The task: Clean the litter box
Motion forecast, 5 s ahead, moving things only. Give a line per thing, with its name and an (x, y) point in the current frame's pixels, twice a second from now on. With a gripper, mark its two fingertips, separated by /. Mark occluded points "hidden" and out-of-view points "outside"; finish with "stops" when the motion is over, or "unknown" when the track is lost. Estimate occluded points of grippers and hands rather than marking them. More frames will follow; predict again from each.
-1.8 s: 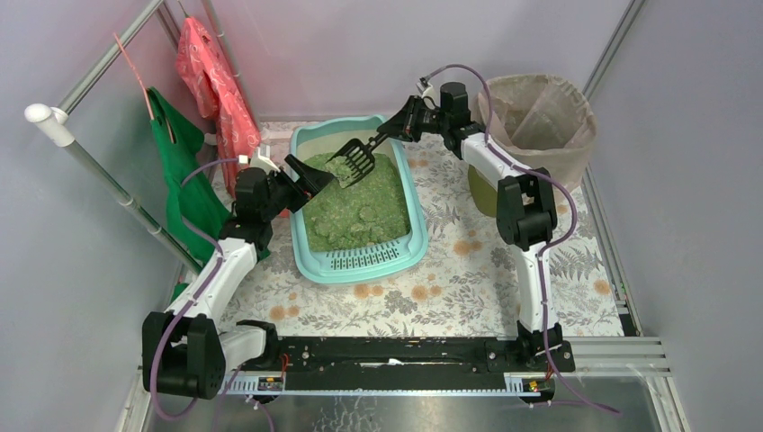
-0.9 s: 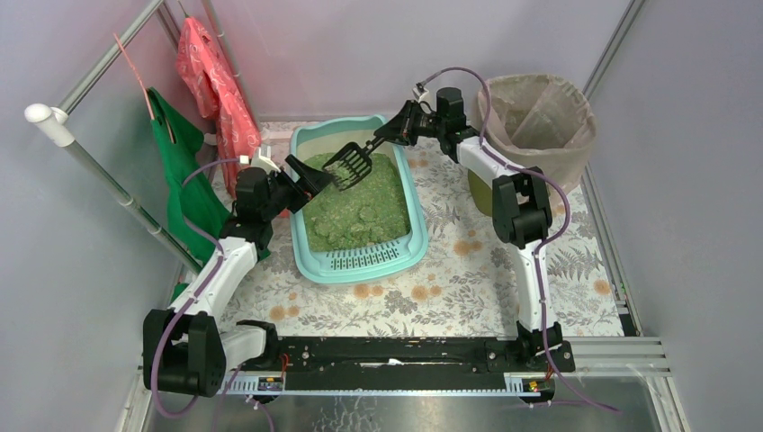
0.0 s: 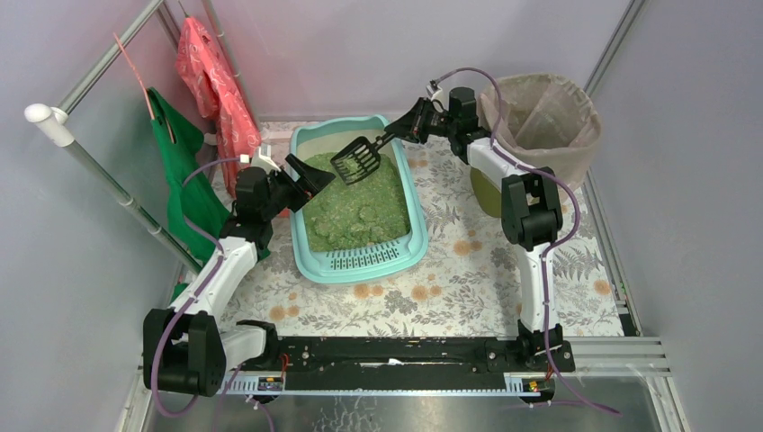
black slotted litter scoop: (365, 154) (367, 155) (369, 156) (373, 154) (364, 158) (354, 156) (371, 136) (401, 105) (452, 71) (488, 57) (509, 61)
green litter clump: (351, 164) (352, 164) (354, 165) (357, 163) (347, 167) (337, 164) (354, 145) (383, 113) (433, 78) (467, 65) (487, 70)
robot's right gripper: (385, 131)/(386, 132) (385, 131)/(386, 133) (389, 133)/(390, 135) (394, 133)/(396, 135) (386, 130)/(387, 132) (371, 130)/(372, 131) (390, 111)/(392, 113) (434, 69)/(434, 70) (485, 47)/(485, 49) (519, 36)/(519, 39) (560, 44)/(560, 47)

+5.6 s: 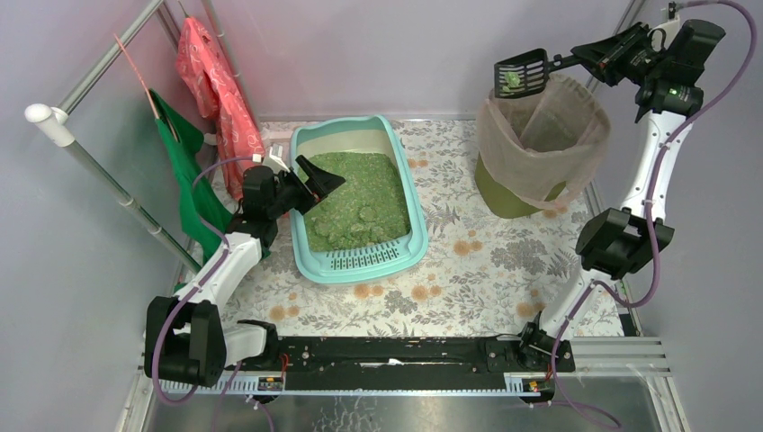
black slotted litter scoop: (534, 70) (540, 79) (545, 87) (551, 93) (549, 97) (514, 109) (486, 109) (459, 110) (488, 90) (459, 96) (391, 151)
green bin with plastic liner: (541, 141) (541, 141) (541, 141) (541, 141) (541, 141) (539, 141) (509, 136) (482, 131) stops
green litter clump: (511, 80) (514, 93) (517, 106) (515, 121) hidden hidden hidden hidden hidden hidden hidden
robot's right gripper: (573, 50)/(573, 53) (583, 56)/(584, 59) (591, 67)/(594, 70) (572, 63)/(577, 65) (564, 66)/(569, 66) (513, 95)/(517, 96) (492, 89)/(496, 90) (465, 90)/(468, 90) (517, 63)/(521, 64) (501, 54)/(505, 55) (410, 120)/(413, 119)

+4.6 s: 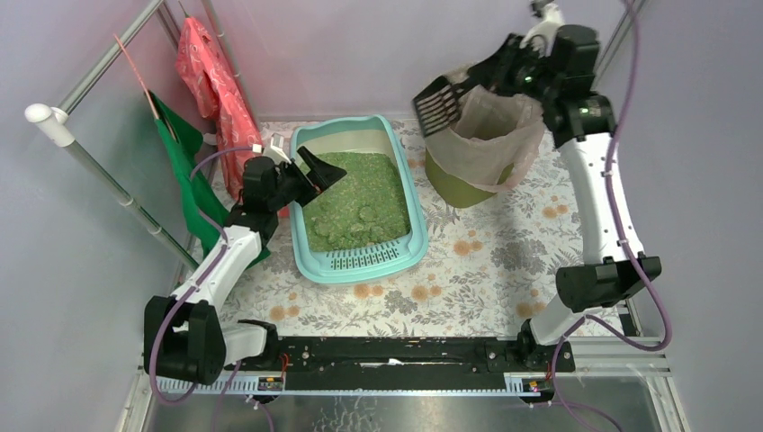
black slotted litter scoop: (446, 100) (379, 164) (357, 180) (352, 184) (343, 193) (335, 203) (341, 206) (350, 206) (346, 195) (355, 177) (352, 171)
green litter clump: (324, 227) (324, 227) (324, 227) (324, 227) (324, 227) (324, 227) (327, 227) (330, 224) (331, 208) (339, 190) (336, 183)
robot's left gripper: (328, 185)/(345, 170) (320, 184)/(338, 169) (312, 186)/(331, 170) (306, 186)/(325, 169) (298, 192)/(316, 172) (297, 192)/(314, 172) (299, 191)/(315, 172) stops
robot's right gripper: (467, 72)/(471, 72) (398, 125)/(402, 125) (361, 163)/(364, 162) (353, 160)/(356, 160) (333, 174)/(336, 173) (333, 181)/(335, 180) (338, 186)/(340, 187) (358, 178)/(360, 179) (355, 163)/(358, 164) (369, 149)/(371, 151) (367, 141)/(370, 143)

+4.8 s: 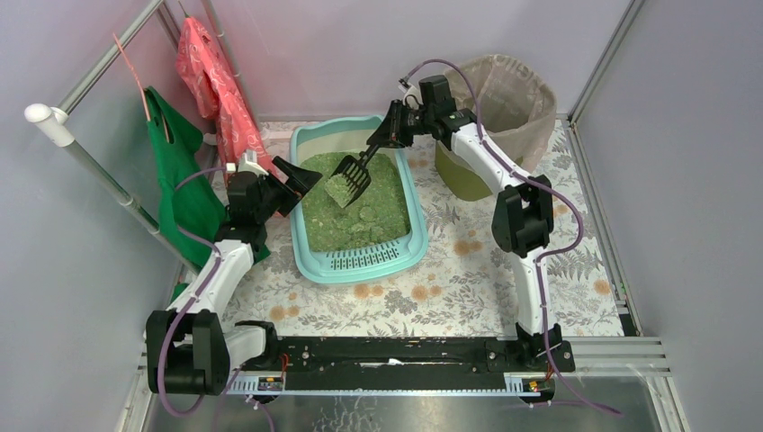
black slotted litter scoop: (353, 174) (351, 164) (362, 155) (363, 152) (364, 148) (367, 147) (369, 146) (368, 143) (379, 121) (415, 94) (475, 67)
green litter clump: (337, 186) (334, 178) (342, 168) (343, 163) (344, 158) (347, 156) (349, 155) (348, 153) (357, 129) (390, 100) (449, 69)
robot's right gripper: (367, 144)/(369, 145) (365, 133)/(367, 134) (380, 125)/(381, 127) (387, 117)/(388, 119) (384, 118)/(386, 120) (390, 116)/(391, 118) (390, 114)/(391, 116) (392, 113)/(393, 115) (400, 101)/(402, 103) (437, 66)/(438, 68) (521, 42)/(521, 45)

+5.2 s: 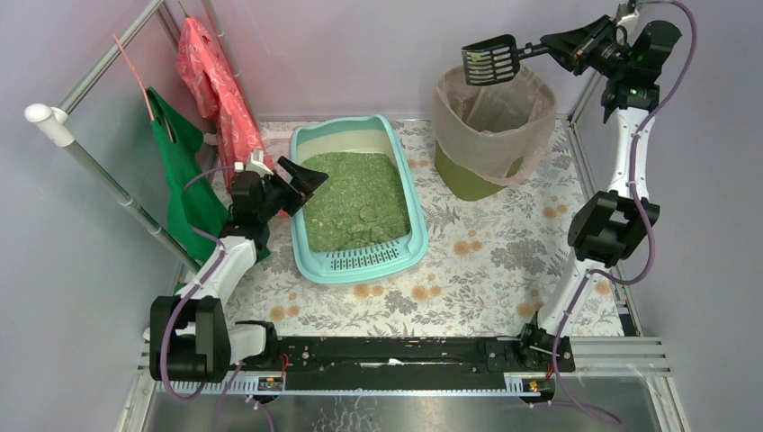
black slotted litter scoop: (502, 57) (513, 72) (517, 80) (508, 74) (497, 64) (457, 64) (382, 110) (348, 164) (372, 169) (385, 175) (379, 187)
green litter clump: (476, 57) (488, 74) (496, 86) hidden hidden hidden hidden hidden hidden hidden hidden
robot's right gripper: (539, 40)/(539, 42) (552, 36)/(554, 38) (526, 62)/(530, 62) (510, 57)/(514, 55) (532, 43)/(536, 44) (503, 34)/(505, 35) (406, 74)/(408, 74) (354, 135)/(356, 135) (370, 143)/(373, 142) (383, 155)/(386, 154) (373, 164)/(376, 162)

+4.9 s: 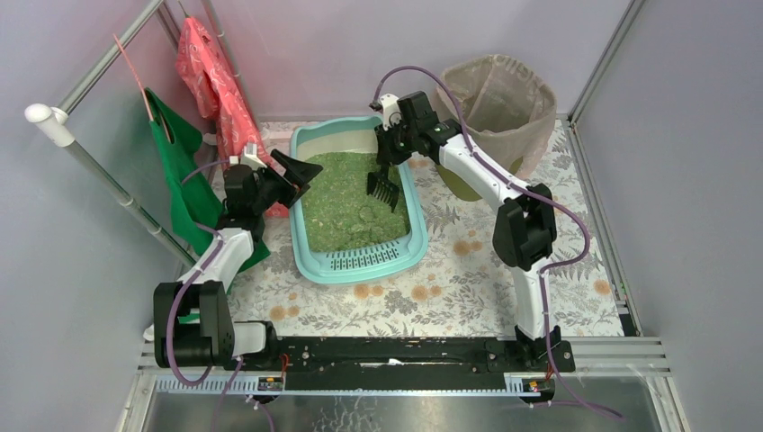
black slotted litter scoop: (383, 185) (370, 192) (361, 203) (356, 208) (350, 209) (358, 189) (360, 178) (356, 165) (356, 160) (354, 155) (355, 150)
green bin with plastic liner: (492, 125) (492, 125) (492, 125) (492, 125) (492, 125) (506, 121) (511, 120) stops
green litter clump: (366, 214) (364, 214) (354, 220) (348, 224) (340, 223) (346, 200) (347, 189) (341, 177) (341, 172) (337, 167) (338, 161)
robot's right gripper: (377, 162)/(379, 161) (366, 169)/(369, 168) (361, 181)/(363, 181) (357, 184)/(360, 184) (356, 179)/(358, 180) (367, 158)/(369, 159) (377, 146)/(379, 147) (368, 130)/(370, 131) (371, 129)/(373, 131) (369, 126)/(371, 127) (373, 121)/(374, 123)

